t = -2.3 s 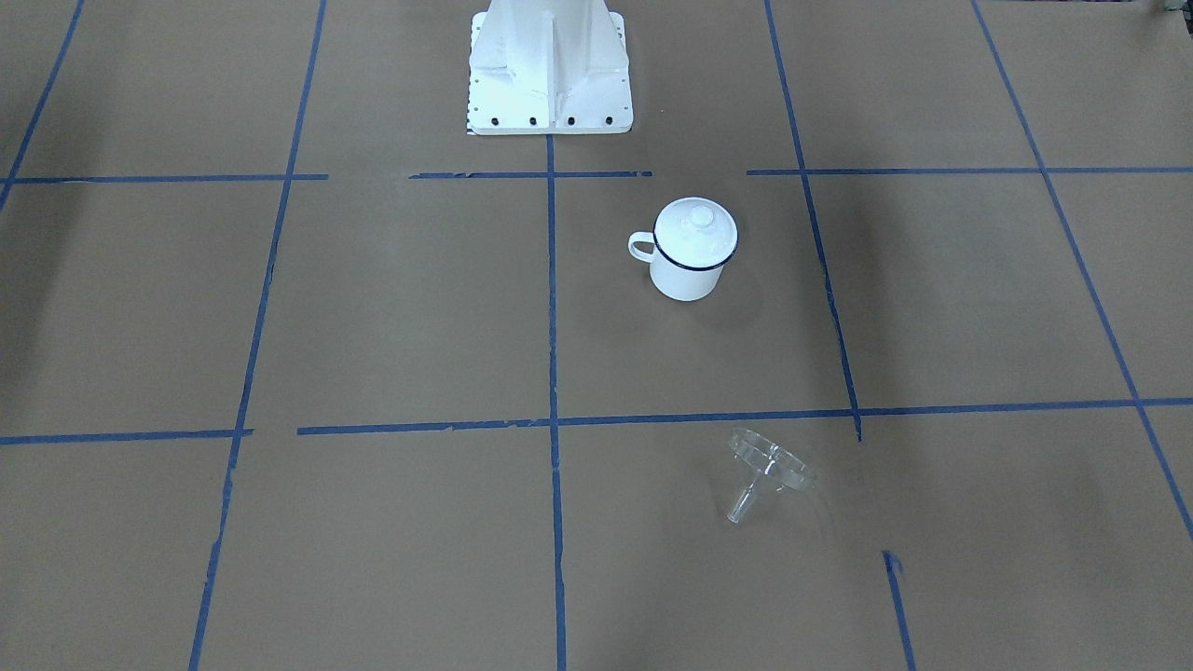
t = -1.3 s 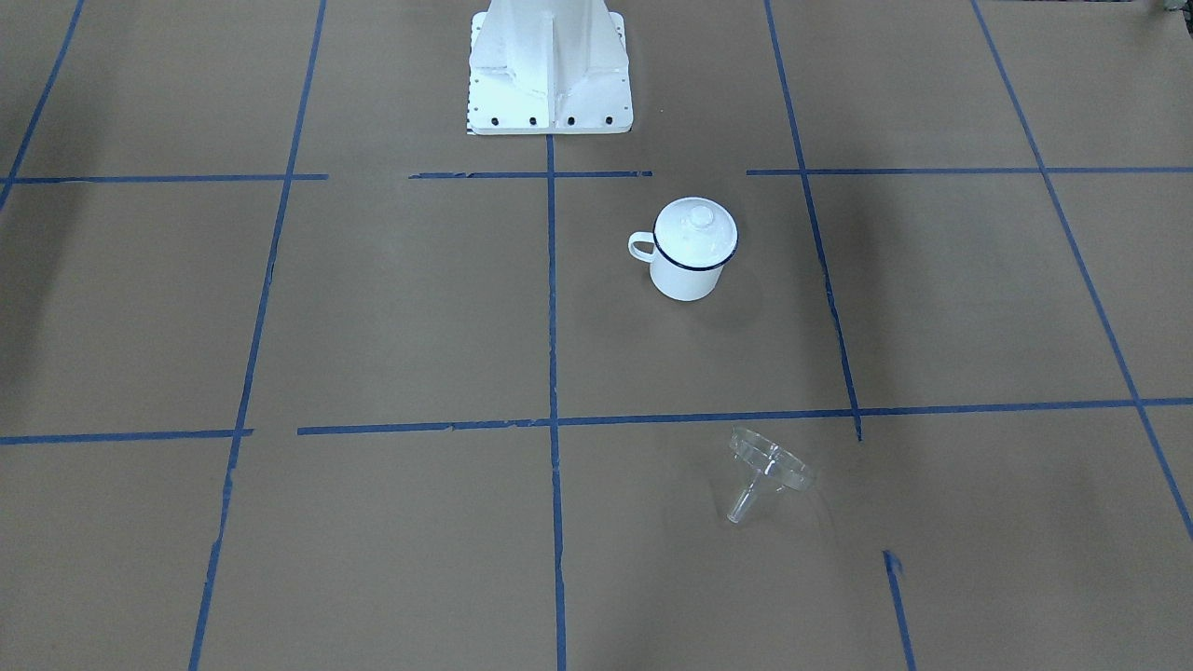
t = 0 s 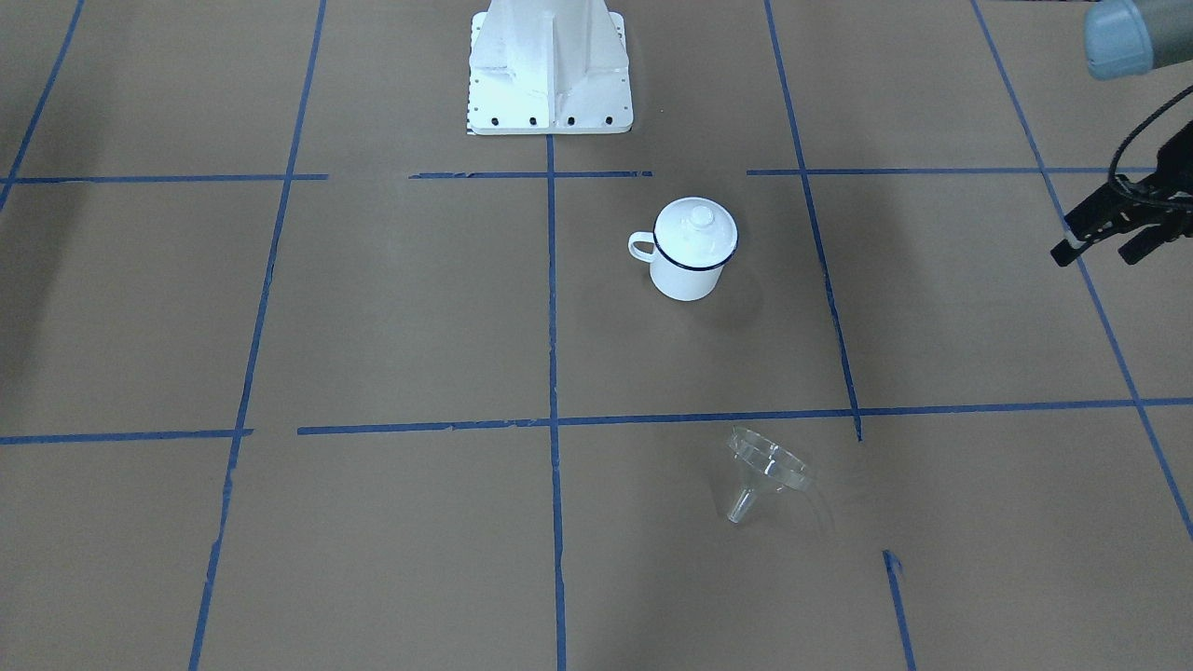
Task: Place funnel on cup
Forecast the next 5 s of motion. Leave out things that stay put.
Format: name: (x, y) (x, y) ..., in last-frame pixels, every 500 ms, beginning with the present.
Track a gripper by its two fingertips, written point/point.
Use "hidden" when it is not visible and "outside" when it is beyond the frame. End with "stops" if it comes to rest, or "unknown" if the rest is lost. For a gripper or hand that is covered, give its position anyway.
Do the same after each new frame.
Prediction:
white round lid with knob: (695, 229) (695, 229) (695, 229) (695, 229) (695, 229) (695, 229) (697, 228) (735, 199) (774, 169) (778, 171) (771, 183)
robot's left gripper: (1117, 258)/(1054, 260) (959, 230)/(900, 240) (799, 206)/(741, 229) (741, 211)/(688, 236) (732, 212)/(683, 234) (725, 211)/(679, 233) (708, 217)/(688, 227) (740, 178)/(718, 188) (788, 142)/(768, 152) (780, 175)/(763, 184) (772, 180)/(755, 188)

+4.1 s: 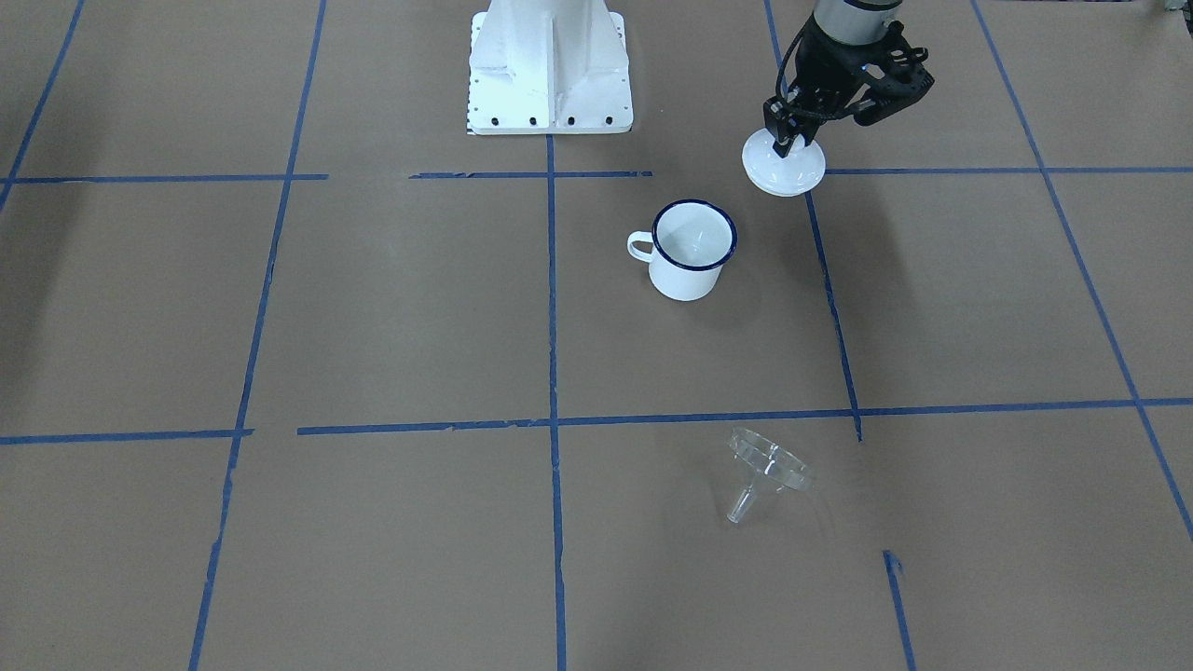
white round lid with knob: (783, 162) (776, 174) (770, 186) (766, 198) (774, 210) (781, 220) stops
robot's left gripper: (796, 146)/(777, 155) (774, 178)/(757, 186) (773, 181)/(756, 190) (779, 186)/(762, 195) (791, 203)/(774, 212) (806, 207)/(778, 222) (909, 241)/(860, 264) (933, 331)/(900, 364) (879, 418)/(874, 452) (834, 445)/(833, 477) (786, 428)/(783, 457)

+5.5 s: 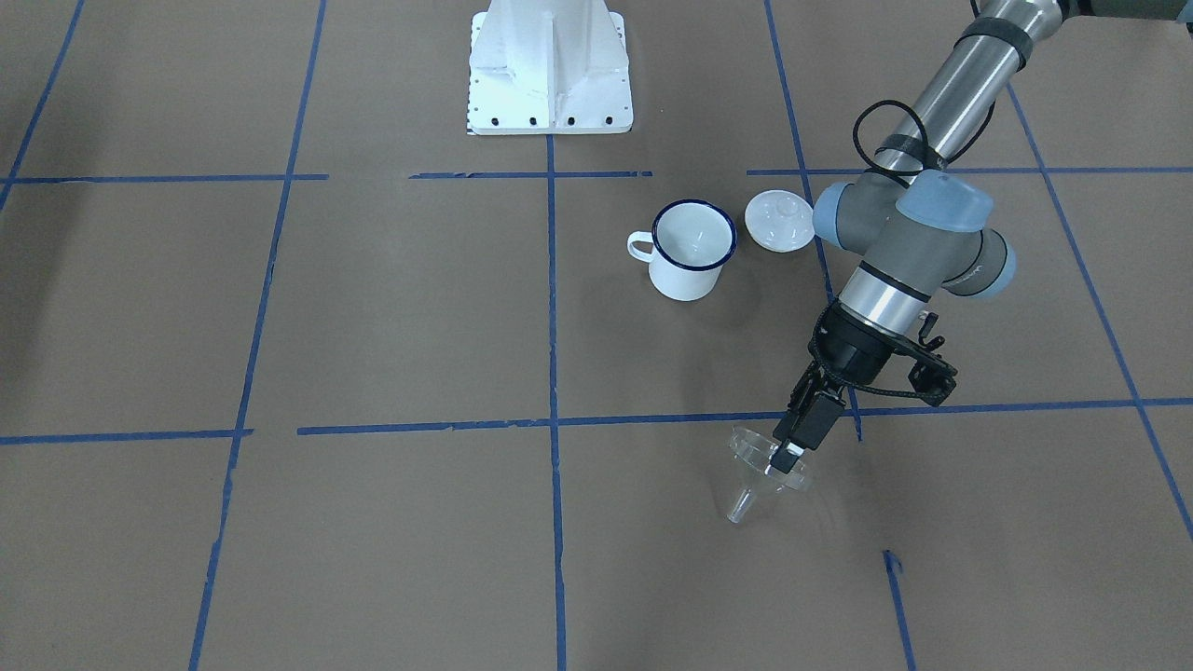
clear funnel: (764, 468) (764, 468) (764, 467) (764, 467) (764, 466) (754, 446) (736, 358) (717, 261) (704, 199) (702, 209) (700, 216)
robot's left gripper: (780, 442)/(779, 469) (783, 467)/(784, 490) (776, 470)/(776, 488) (772, 475)/(772, 484) (767, 476)/(767, 477) (759, 459)/(759, 461) (728, 360)/(728, 362) (712, 262)/(711, 265) (690, 223)/(689, 226) (696, 236)/(695, 239) (687, 238)/(686, 240)

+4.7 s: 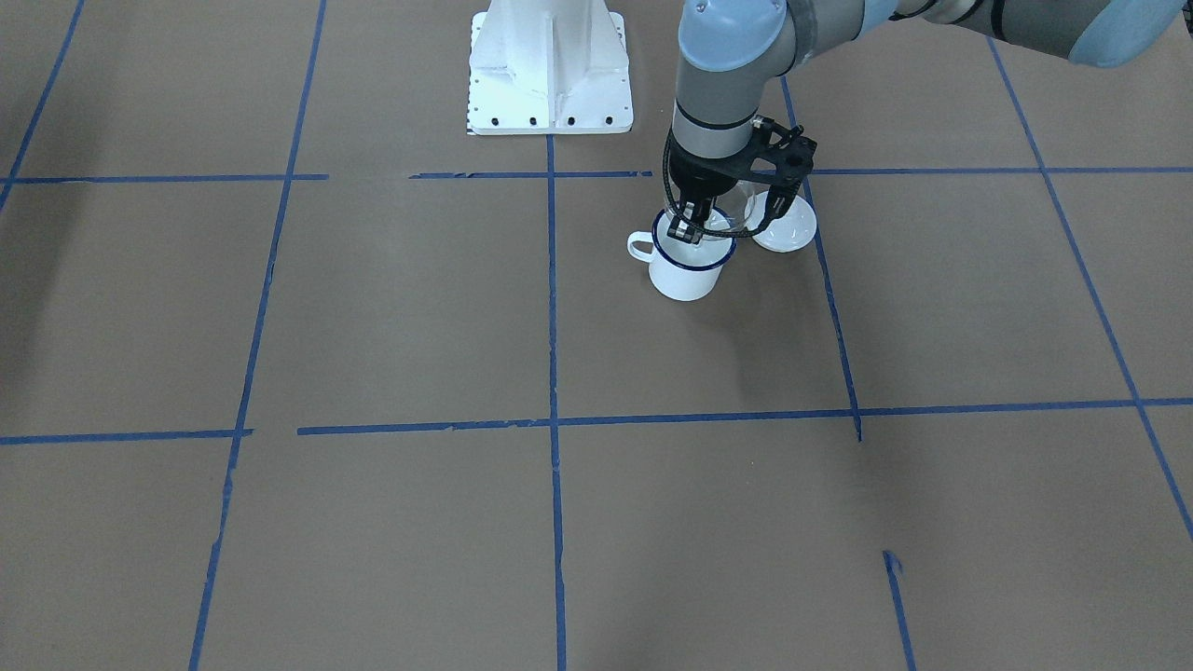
robot's left gripper: (693, 238)/(691, 241) (686, 239)/(685, 242) (688, 247)/(686, 250) (684, 256)/(682, 258) (681, 255)/(680, 257) (681, 252)/(677, 258) (690, 236)/(669, 266) (763, 223)/(712, 263) (968, 259)/(902, 281) outside/(1126, 283) outside

